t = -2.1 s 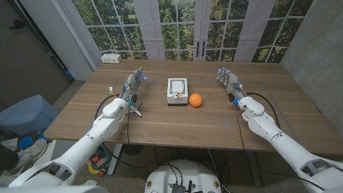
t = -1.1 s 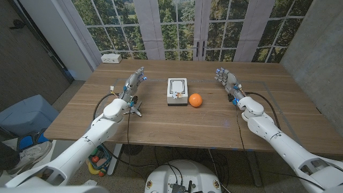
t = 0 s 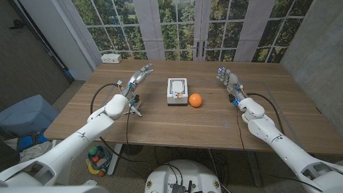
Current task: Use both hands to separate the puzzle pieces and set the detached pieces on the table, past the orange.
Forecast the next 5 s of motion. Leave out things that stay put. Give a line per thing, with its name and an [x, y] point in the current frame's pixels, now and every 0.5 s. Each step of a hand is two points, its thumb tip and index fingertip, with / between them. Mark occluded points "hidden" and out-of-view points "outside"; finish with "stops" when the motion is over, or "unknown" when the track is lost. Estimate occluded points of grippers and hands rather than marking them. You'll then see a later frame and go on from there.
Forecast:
left hand: [153, 70]/[152, 64] [158, 72]/[157, 65] [163, 74]/[163, 67] [167, 77]/[166, 69] [169, 80]/[169, 71] [169, 85]/[170, 74] [169, 90]/[171, 79] [169, 96]/[171, 82] [168, 100]/[171, 86] [167, 103]/[170, 88] [169, 104]/[171, 90]
right hand: [217, 77]/[219, 69] [218, 77]/[221, 70] [220, 78]/[223, 70] [221, 79]/[224, 71] [223, 80]/[226, 72] [224, 82]/[227, 74] [225, 83]/[228, 75] [226, 84]/[229, 77] [227, 86]/[231, 79] stops

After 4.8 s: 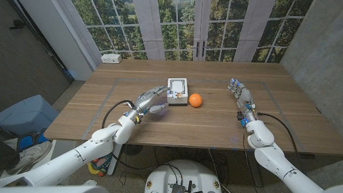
white box with black border: [177, 92] [178, 92] [178, 92] [179, 92] [185, 95] stops
orange: [196, 100] [196, 100] [196, 100] [196, 100] [200, 106] [199, 113] [196, 111] [198, 110] [194, 113] stops
gray puzzle piece: [175, 95] [175, 95] [175, 95] [175, 96] [175, 96] [173, 95] [167, 91] [166, 87] [166, 82] [167, 79] [168, 77]
orange-patterned puzzle piece: [180, 95] [180, 96] [180, 96] [180, 96] [179, 98] [176, 96] [171, 92] [169, 88] [170, 83] [171, 79] [172, 77]
left hand: [168, 105]/[170, 89] [170, 102]/[172, 91] [172, 100]/[175, 92] [174, 99]/[177, 93] [174, 99]/[177, 94] [171, 96]/[175, 94] [166, 92]/[167, 89] [165, 88]/[166, 86] [166, 83]/[166, 81] [166, 80]/[167, 78] [167, 78]/[168, 76]
right hand: [228, 87]/[233, 80] [230, 87]/[234, 80] [232, 88]/[236, 81] [234, 88]/[238, 81] [234, 88]/[238, 81] [232, 88]/[236, 80] [230, 86]/[234, 79] [231, 86]/[233, 78] [229, 80]/[232, 75] [226, 77]/[228, 70] [220, 74]/[222, 66]

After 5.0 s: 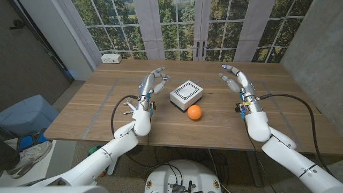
gray puzzle piece: [168, 77] [169, 75] [172, 73] [175, 72] [177, 72] [180, 72] [183, 72] [186, 73] [188, 74] stops
orange-patterned puzzle piece: [172, 77] [174, 75] [176, 73] [179, 72] [182, 72] [184, 72] [188, 73] [190, 74] [192, 75] stops
left hand: [167, 78]/[168, 76] [168, 76]/[170, 74] [170, 74]/[172, 72] [173, 73]/[175, 71] [176, 73]/[178, 71] [178, 73]/[180, 71] [181, 74]/[183, 72] [184, 75]/[186, 73] [186, 76]/[188, 73] [188, 77]/[189, 75] [189, 78]/[190, 76]
right hand: [220, 74]/[222, 66] [214, 74]/[217, 65] [209, 74]/[212, 64] [206, 75]/[207, 64] [203, 76]/[204, 65] [201, 76]/[201, 66] [200, 77]/[199, 68] [198, 78]/[197, 69] [195, 77]/[195, 69] [194, 76]/[193, 69] [192, 76]/[192, 69]

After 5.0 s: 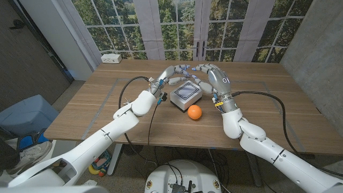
gray puzzle piece: [189, 76] [189, 76] [190, 76] [190, 75] [190, 74] [190, 73] [188, 71] [184, 71] [180, 72] [173, 75] [168, 79]
orange-patterned puzzle piece: [193, 76] [193, 76] [194, 75] [195, 75] [195, 74] [195, 73] [197, 71] [201, 71] [206, 73] [210, 78] [214, 82]
left hand: [189, 78]/[190, 76] [190, 79]/[190, 76] [191, 78]/[190, 75] [191, 77]/[190, 74] [190, 76]/[190, 73] [190, 75]/[190, 72] [187, 73]/[189, 71] [183, 73]/[185, 70] [179, 73]/[180, 70] [173, 76]/[174, 73] [168, 81]/[168, 78]
right hand: [192, 76]/[192, 69] [192, 74]/[192, 69] [193, 75]/[193, 71] [195, 76]/[194, 72] [196, 75]/[195, 72] [197, 74]/[195, 71] [200, 71]/[197, 69] [204, 73]/[202, 70] [207, 76]/[206, 73] [211, 80]/[211, 77] [215, 85]/[214, 81]

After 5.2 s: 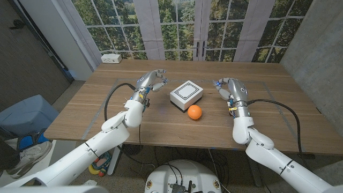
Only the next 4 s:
gray puzzle piece: [166, 81] [163, 87] [161, 91] [160, 95] [156, 102] [154, 104] stops
orange-patterned puzzle piece: [215, 84] [216, 87] [216, 90] [216, 92] [215, 98] stops
left hand: [166, 83]/[166, 80] [163, 88]/[163, 85] [162, 92]/[162, 89] [162, 94]/[161, 92] [161, 98]/[161, 93] [163, 96]/[162, 88] [166, 93]/[163, 80] [167, 86]/[161, 73] [164, 79]/[159, 70]
right hand: [217, 86]/[216, 83] [217, 89]/[216, 86] [217, 92]/[217, 89] [216, 93]/[217, 91] [216, 96]/[217, 92] [214, 94]/[217, 89] [211, 91]/[217, 85] [212, 85]/[216, 81] [216, 79]/[217, 77]

